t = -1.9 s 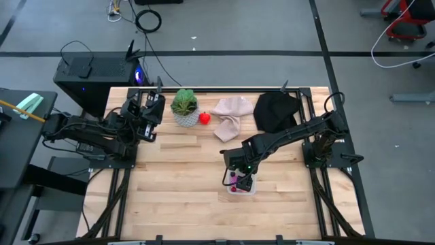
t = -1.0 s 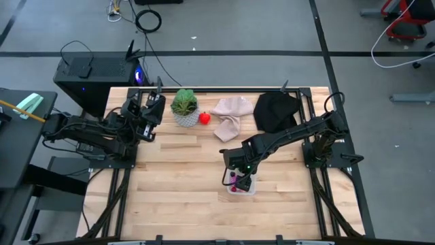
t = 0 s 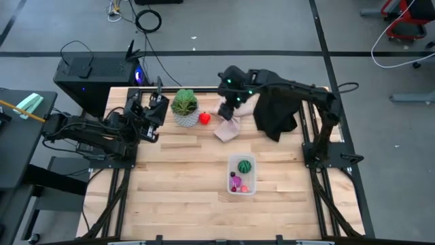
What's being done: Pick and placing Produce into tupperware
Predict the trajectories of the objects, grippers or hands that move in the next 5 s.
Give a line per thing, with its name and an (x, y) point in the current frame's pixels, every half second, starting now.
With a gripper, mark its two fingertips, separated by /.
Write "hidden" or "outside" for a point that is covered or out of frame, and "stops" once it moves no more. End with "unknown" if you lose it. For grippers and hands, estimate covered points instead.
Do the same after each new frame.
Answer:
red bell pepper: (205, 118) (205, 118) (205, 118) (205, 118) (205, 118) (205, 118) (206, 119) (215, 129) (232, 162) (238, 169) (237, 172)
robot's right gripper: (219, 116)/(222, 111) (209, 124)/(214, 115) (203, 125)/(206, 111) (203, 125)/(207, 111) (203, 126)/(207, 113) (203, 124)/(207, 115) (206, 123)/(209, 114) (213, 131)/(216, 121) (237, 170)/(237, 158) (240, 175)/(242, 164) (240, 177)/(243, 163)

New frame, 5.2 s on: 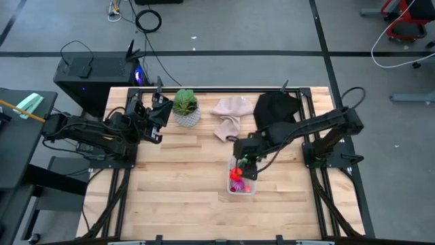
robot's left gripper: (172, 101)/(171, 103) (172, 101)/(172, 103) (175, 102)/(174, 104) (176, 100)/(175, 102) (181, 98)/(181, 99) (181, 96)/(181, 97) (182, 95)/(182, 95) (185, 96)/(185, 97) (159, 96)/(159, 96) (106, 97)/(106, 98) (95, 112)/(95, 113)
robot's right gripper: (242, 169)/(244, 158) (253, 125)/(253, 125) (274, 106)/(274, 106) (291, 108)/(291, 108) (289, 114)/(289, 114) (281, 128)/(281, 128) (272, 136)/(272, 136) stops

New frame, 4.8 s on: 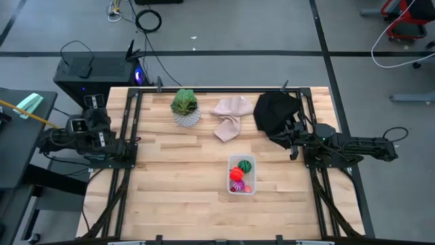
robot's left gripper: (95, 108)/(96, 109) (94, 117)/(94, 117) (115, 117)/(115, 117) (158, 126)/(158, 126) (170, 141)/(170, 141) (173, 149)/(173, 149) (173, 149)/(173, 150) (173, 147)/(173, 149) (173, 147)/(173, 149) (172, 146)/(172, 148) (169, 143)/(168, 145)

